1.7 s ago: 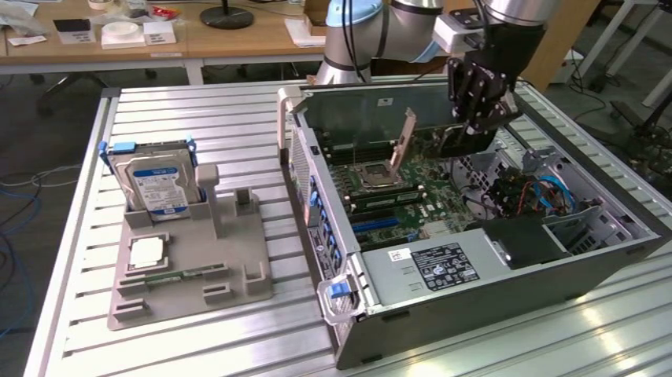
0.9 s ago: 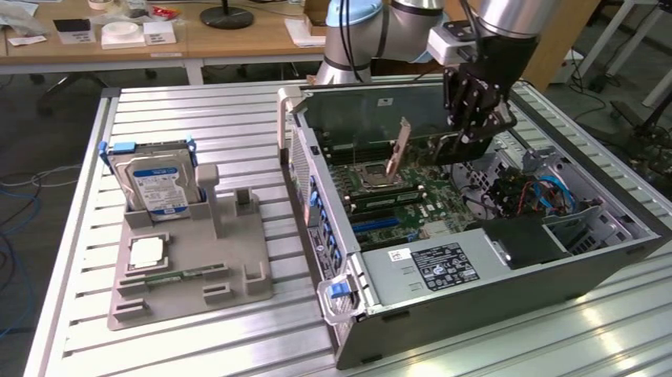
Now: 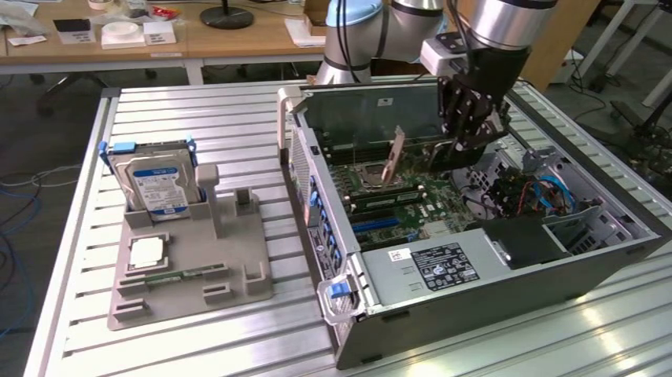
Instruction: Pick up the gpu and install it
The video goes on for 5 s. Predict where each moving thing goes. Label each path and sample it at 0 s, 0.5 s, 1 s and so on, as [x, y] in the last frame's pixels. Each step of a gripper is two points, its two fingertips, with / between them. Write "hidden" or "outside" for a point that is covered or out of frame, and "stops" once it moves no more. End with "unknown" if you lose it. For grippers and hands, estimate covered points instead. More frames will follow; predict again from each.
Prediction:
graphics card with metal bracket: [433, 159] [431, 161] [429, 163] [428, 164] [426, 166] [425, 167] [425, 167] [425, 169] [425, 171] stops
gripper: [446, 149]/[451, 157] [442, 151]/[447, 159] [437, 155]/[443, 163] [437, 155]/[443, 163] [437, 156]/[443, 164] [437, 157]/[442, 164] [437, 157]/[442, 165] [438, 159]/[443, 167] stops

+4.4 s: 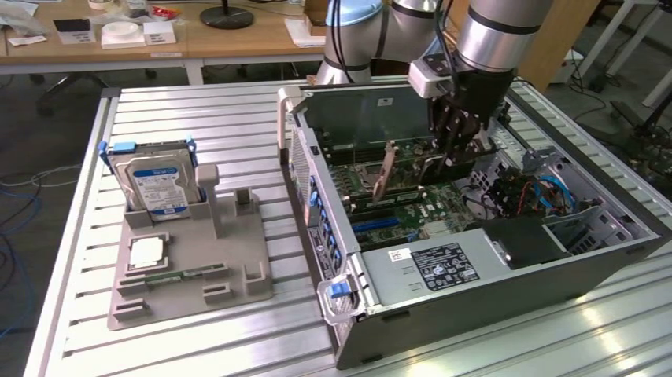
graphics card with metal bracket: [425, 172] [424, 174] [422, 176] [419, 179] [416, 181] [413, 184] [407, 185] stops
gripper: [436, 163]/[442, 171] [436, 164]/[442, 172] [434, 167]/[440, 175] [432, 171]/[437, 179] [429, 172]/[434, 180] [424, 173]/[429, 181] [419, 174]/[425, 182] stops

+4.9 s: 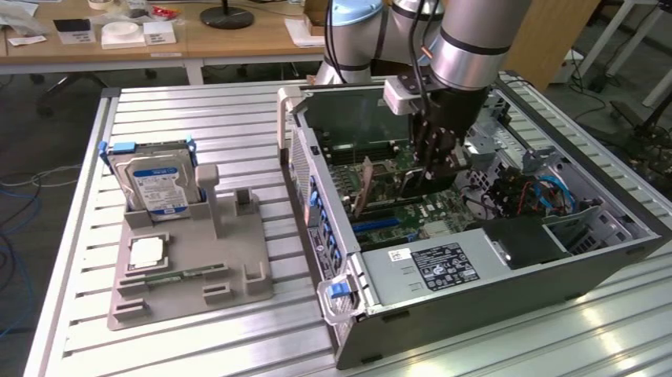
graphics card with metal bracket: [405, 186] [405, 189] [403, 191] [401, 192] [399, 194] [397, 195] [396, 195] [396, 195] [396, 197] stops
gripper: [418, 176]/[423, 184] [417, 178]/[422, 186] [416, 181]/[421, 189] [414, 183]/[419, 191] [412, 184]/[416, 192] [407, 186]/[412, 194] [407, 186]/[411, 194] [407, 187]/[411, 195] [407, 188]/[412, 196] [405, 189]/[410, 198] [403, 192]/[407, 200]

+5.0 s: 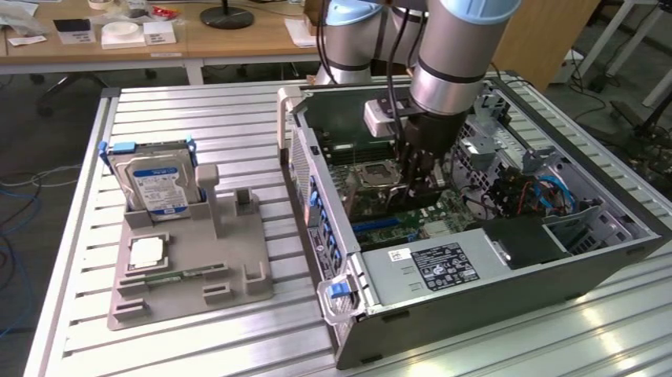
graphics card with metal bracket: [393, 200] [391, 201] [390, 202] [388, 203] [387, 204] [386, 204] [384, 205] stops
gripper: [403, 192]/[407, 200] [401, 194]/[405, 202] [400, 195]/[404, 203] [398, 196]/[402, 204] [395, 196]/[399, 205] [394, 197]/[398, 205] [392, 197]/[396, 205] [390, 198]/[394, 206] stops

